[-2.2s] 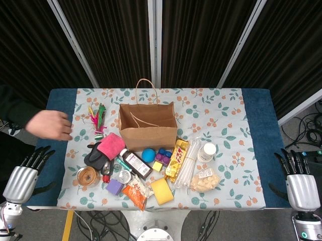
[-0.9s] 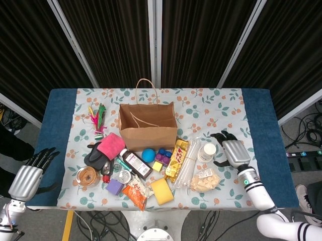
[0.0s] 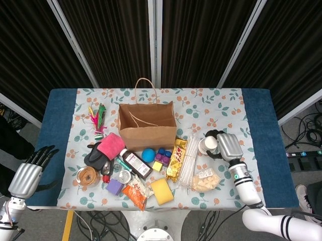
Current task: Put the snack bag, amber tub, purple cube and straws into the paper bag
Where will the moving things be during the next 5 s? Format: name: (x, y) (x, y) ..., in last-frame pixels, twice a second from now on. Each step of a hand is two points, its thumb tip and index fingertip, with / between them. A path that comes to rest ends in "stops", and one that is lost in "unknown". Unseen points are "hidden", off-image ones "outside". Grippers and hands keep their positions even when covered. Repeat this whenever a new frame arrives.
white paper cup: (208, 145) (198, 114) (168, 111) (151, 121) (136, 129) hidden hidden hidden hidden hidden hidden
clear snack bag: (205, 181) (205, 181) (205, 181) (205, 181) (205, 181) (205, 181) (205, 181) (205, 181) (203, 164) (183, 125) (149, 108)
left robot hand: (58, 182)/(59, 150) (57, 180)/(59, 148) (54, 177)/(54, 144) (53, 177)/(52, 145) (57, 179)/(58, 146) (57, 179)/(57, 147) (53, 179)/(53, 147) (52, 179)/(51, 147) (52, 179)/(51, 147) (51, 177)/(50, 145) (47, 174)/(44, 142)
right robot hand: (207, 152)/(205, 136) (197, 125)/(196, 105) (169, 122)/(165, 98) (165, 133)/(159, 99) (194, 155)/(187, 117) (214, 186)/(205, 154) (210, 193)/(201, 165) (206, 191)/(200, 170) (206, 173)/(202, 155) (189, 137)/(183, 116) (156, 119)/(149, 99)

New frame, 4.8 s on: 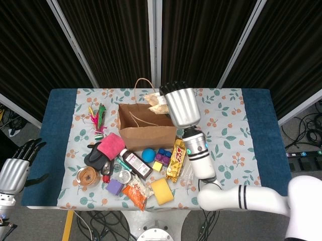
clear snack bag: (160, 103) (138, 117) (138, 129) stops
amber tub: (88, 177) (88, 177) (88, 177) (88, 177) (88, 177) (88, 177) (88, 177) (89, 177) (87, 179) (87, 175) (76, 146)
left robot hand: (48, 175)/(46, 143) (45, 174)/(42, 141) (48, 175)/(46, 142) (58, 179)/(59, 147) (75, 191)/(83, 162) (83, 191)/(96, 167) (83, 189)/(97, 167) (82, 189)/(95, 168) (84, 190)/(94, 170) (85, 186)/(93, 166) (75, 159)/(84, 138)
right robot hand: (167, 114)/(160, 93) (145, 123)/(139, 101) (155, 121)/(149, 88) (199, 126)/(198, 91) (223, 160)/(221, 128) (234, 167)/(234, 136) (235, 167)/(236, 137) (235, 167)/(236, 137) (237, 165)/(240, 135) (241, 164)/(244, 134) (264, 170)/(271, 140)

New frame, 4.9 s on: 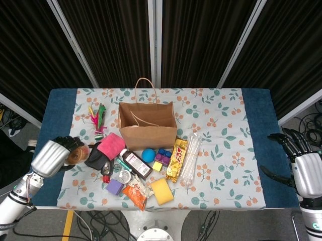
amber tub: (76, 153) (76, 119) (107, 105) (137, 103) (146, 113) (149, 118) (150, 129) stops
left robot hand: (74, 165)/(84, 145) (75, 135)/(83, 110) (104, 121)/(115, 96) (131, 117)/(145, 95) (140, 125)/(155, 105) (142, 123)/(159, 103) (132, 115)/(147, 94) (98, 111)/(107, 91) (79, 166)/(90, 144) (94, 184)/(110, 167) (103, 195)/(121, 181)
right robot hand: (260, 167)/(268, 137) (282, 181)/(287, 154) (278, 183)/(284, 160) (281, 181)/(288, 158) (285, 181)/(292, 158) (286, 180)/(295, 157) (286, 179)/(295, 156) (285, 177)/(293, 153) (285, 172)/(296, 148) (288, 170)/(300, 146) (290, 167)/(303, 145)

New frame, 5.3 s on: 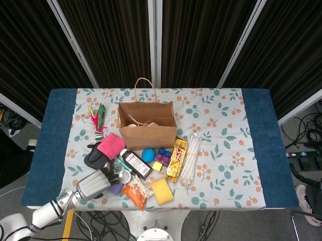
purple cube: (115, 187) (115, 187) (115, 187) (114, 188) (113, 182) (95, 147) (94, 111) (124, 103) (146, 109) (166, 117) hidden
left robot hand: (103, 195)/(120, 181) (106, 193)/(122, 179) (106, 192)/(122, 179) (107, 192)/(121, 179) (105, 185)/(118, 173) (87, 153)/(96, 138) (85, 119)/(94, 102) (115, 112)/(124, 94) (133, 116)/(145, 96) (131, 117)/(149, 89) (103, 117)/(112, 93)
right robot hand: (290, 164)/(304, 145) (290, 164)/(305, 145) (290, 164)/(303, 146) (290, 164)/(302, 146) (290, 164)/(304, 145) (295, 168)/(314, 150) (299, 170)/(319, 152) (296, 171)/(317, 154) (296, 171)/(317, 153) (298, 169)/(318, 152) (292, 169)/(306, 149)

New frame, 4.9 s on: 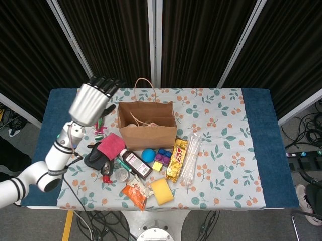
bundle of clear straws: (191, 160) (191, 160) (191, 160) (191, 160) (191, 160) (192, 163) (204, 172) (202, 171) stops
left robot hand: (115, 106)/(125, 83) (71, 148)/(75, 122) (62, 160)/(63, 134) (57, 160)/(56, 133) (54, 159)/(54, 132) (54, 159)/(53, 132) (56, 161)/(56, 134) (54, 161)/(53, 134) (54, 160)/(54, 134) (52, 158)/(52, 132) (50, 157)/(50, 132)
right robot hand: (299, 170)/(318, 152) (271, 166)/(271, 143) (240, 162)/(229, 140) (213, 154)/(199, 131) (199, 153)/(185, 133) (201, 159)/(187, 140) (219, 166)/(203, 145) (214, 165)/(195, 145) (210, 171)/(194, 161) (209, 172)/(193, 164) (207, 173)/(190, 165)

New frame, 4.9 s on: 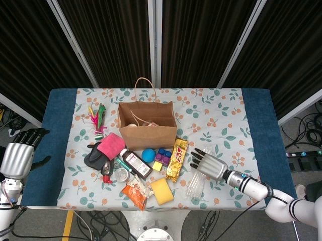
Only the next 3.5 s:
bundle of clear straws: (201, 172) (200, 171) (198, 158) (174, 118) (148, 111) (153, 117) (150, 110) (136, 110)
left robot hand: (50, 157)/(50, 132) (49, 158)/(48, 133) (54, 159)/(54, 134) (56, 160)/(57, 134) (55, 160)/(55, 134) (54, 160)/(54, 134) (56, 160)/(57, 134) (59, 166)/(61, 140)
right robot hand: (207, 173)/(190, 165) (205, 171)/(191, 164) (205, 159)/(192, 145) (181, 127)/(175, 107) (150, 123)/(146, 95) (143, 128)/(141, 94) (162, 126)/(169, 80) (244, 164)/(246, 124)

